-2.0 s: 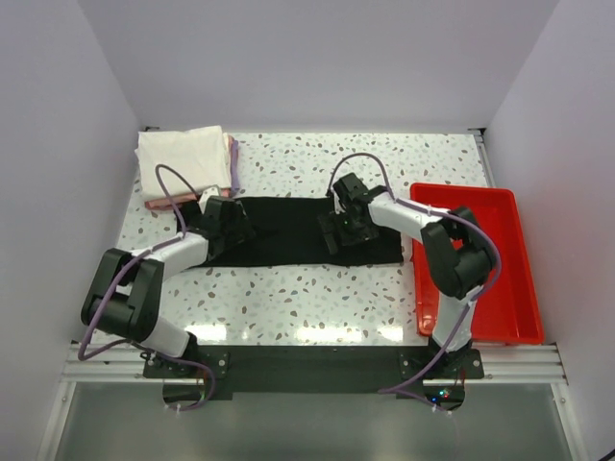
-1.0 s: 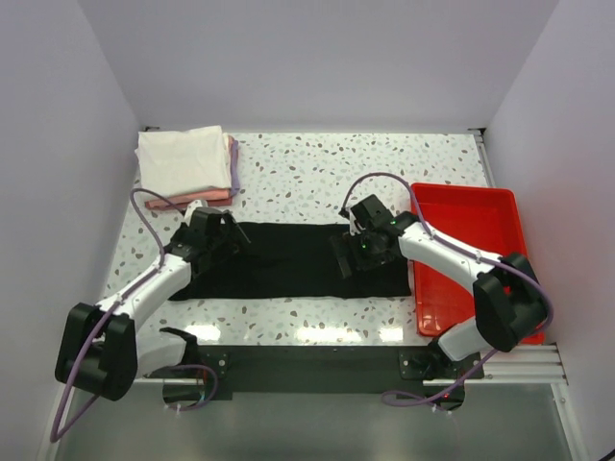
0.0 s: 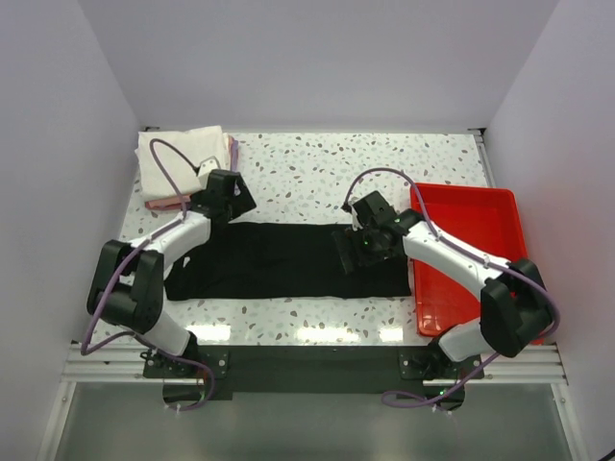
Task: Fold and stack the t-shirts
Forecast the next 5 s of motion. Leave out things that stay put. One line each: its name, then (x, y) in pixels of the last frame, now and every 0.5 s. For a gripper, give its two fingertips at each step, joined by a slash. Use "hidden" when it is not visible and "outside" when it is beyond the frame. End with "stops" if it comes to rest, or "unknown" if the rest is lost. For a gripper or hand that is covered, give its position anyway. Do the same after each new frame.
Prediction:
black t-shirt: (291, 260) (291, 260) (315, 271) (327, 261) (319, 247) (314, 237) (314, 234) (314, 234) (314, 234) (313, 237) (311, 240)
robot's left gripper: (219, 214)/(248, 201) (224, 234)/(254, 222) (252, 232)/(281, 225) (324, 205)/(353, 205) (323, 175)/(349, 171) (318, 164)/(342, 160) (314, 146)/(343, 146) (278, 306)/(307, 313) (285, 324)/(293, 325) (284, 328)/(285, 328) (279, 333)/(281, 333)
robot's right gripper: (343, 270)/(372, 260) (342, 246)/(371, 241) (354, 283)/(384, 277) (347, 326)/(375, 318) (311, 328)/(335, 319) (307, 324)/(332, 311) (333, 275)/(363, 269) (349, 300)/(379, 294) (351, 309)/(381, 303) (351, 313)/(378, 308) (358, 328)/(368, 327)

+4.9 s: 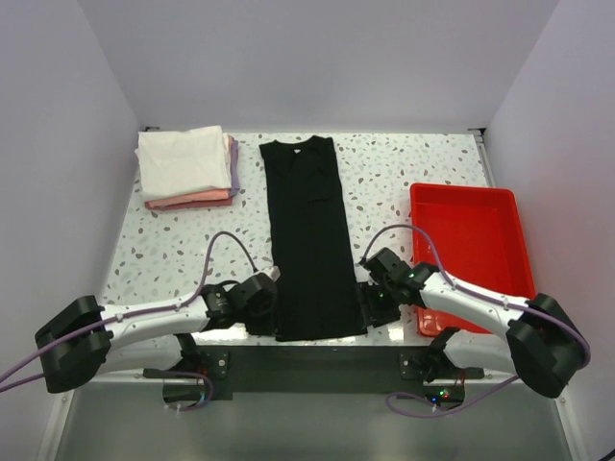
black t-shirt: (311, 240) (310, 242) (307, 221) (307, 207) (306, 203) (306, 201) (306, 201) (306, 201) (306, 201) (303, 196) (303, 196)
robot's left gripper: (280, 333)/(281, 333) (277, 334)/(279, 334) (283, 283)/(284, 282) (274, 226)/(275, 226) (274, 210)/(275, 209) (275, 206)/(276, 206) (267, 211)/(288, 205) (252, 215)/(279, 206) (233, 255)/(261, 244) (232, 266)/(259, 254) (241, 269)/(267, 259)
robot's right gripper: (358, 328)/(372, 326) (355, 329)/(356, 329) (344, 281)/(345, 281) (346, 226)/(346, 226) (338, 204)/(338, 204) (339, 202)/(340, 202) (327, 200)/(351, 202) (321, 204)/(346, 206) (262, 217)/(283, 216) (262, 188)/(283, 186) (325, 192)/(352, 192)

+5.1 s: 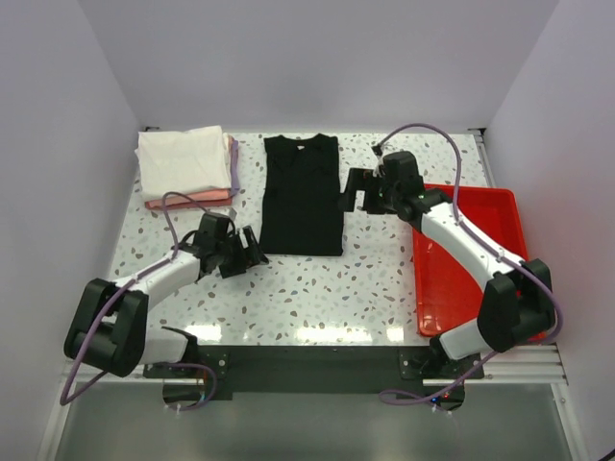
black t-shirt: (303, 196) (303, 196) (303, 196) (301, 199) (301, 199) (297, 214) (301, 242) (298, 258) (300, 259) (302, 254) (306, 245)
robot's left gripper: (245, 270)/(267, 261) (252, 262)/(269, 255) (263, 250)/(265, 249) (262, 255)/(262, 255) (262, 256)/(262, 256) (253, 266)/(253, 266) (238, 268)/(238, 268) (233, 262)/(233, 262) (245, 242)/(245, 242) (256, 222)/(256, 222) (269, 205)/(269, 205)
robot's right gripper: (339, 204)/(368, 205) (351, 218)/(382, 220) (346, 228)/(375, 229) (333, 258)/(352, 258) (333, 260)/(335, 260) (328, 273)/(329, 273) (333, 295)/(334, 295) (335, 299)/(335, 299) (343, 272)/(344, 272) (346, 243)/(346, 243) (350, 230)/(350, 230)

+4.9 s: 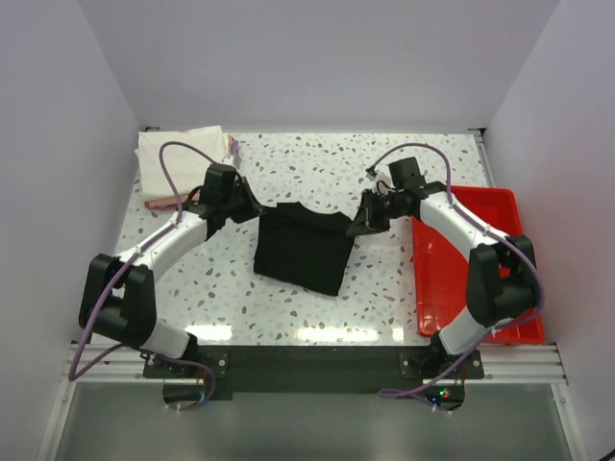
black t-shirt: (304, 248) (313, 238) (317, 230) (318, 229) (318, 229) (320, 224) (320, 223) (319, 223) (316, 224) stops
robot's left gripper: (263, 210)/(263, 210) (283, 196)/(284, 196) (291, 189)/(300, 186) (279, 165)/(304, 161) (280, 208)/(305, 206) (291, 210)/(314, 211) (290, 233)/(313, 234) (287, 222)/(311, 223) (284, 226)/(309, 224) (272, 206)/(299, 204) (259, 208)/(286, 206)
robot's right gripper: (348, 234)/(348, 234) (357, 226)/(357, 227) (359, 225)/(360, 225) (344, 195)/(366, 203) (304, 217)/(326, 219) (299, 202)/(321, 206) (304, 198)/(326, 205) (313, 201)/(336, 205) (320, 251)/(341, 258) (326, 239)/(348, 241) (340, 234)/(366, 230)

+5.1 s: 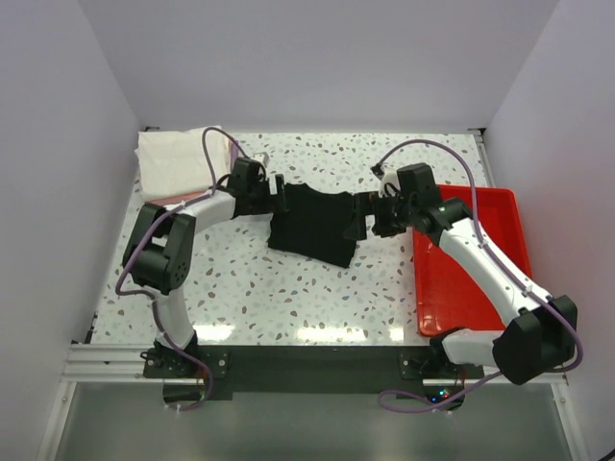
black t-shirt: (314, 225) (314, 225) (319, 227) (300, 212) (265, 188) (241, 172) (235, 149) (227, 131) (206, 136) (196, 149) (187, 153)
robot's left gripper: (261, 210)/(288, 208) (276, 212)/(291, 211) (295, 218)/(296, 218) (277, 197)/(278, 198) (232, 159)/(233, 159) (219, 137)/(221, 138) (215, 114)/(217, 114) (211, 101)/(212, 102) (181, 108)/(183, 108) (167, 129)/(168, 129) (154, 139)/(159, 139)
robot's right gripper: (345, 234)/(371, 230) (349, 238)/(377, 232) (354, 238)/(383, 232) (368, 229)/(399, 224) (381, 221)/(415, 217) (386, 219)/(422, 216) (387, 218)/(423, 216) (389, 217)/(425, 216) (391, 216)/(428, 216) (393, 220)/(429, 219) (392, 223)/(428, 222)

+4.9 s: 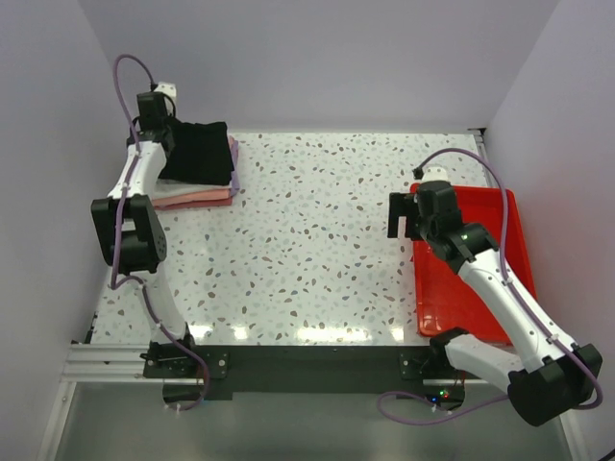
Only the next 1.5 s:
robot's left gripper: (156, 137)/(157, 137) (127, 129)/(162, 128) (173, 139)/(209, 128) (203, 246)/(235, 233)
robot's right gripper: (392, 223)/(428, 222) (391, 220)/(427, 219) (387, 220)/(423, 218) (385, 247)/(418, 247)

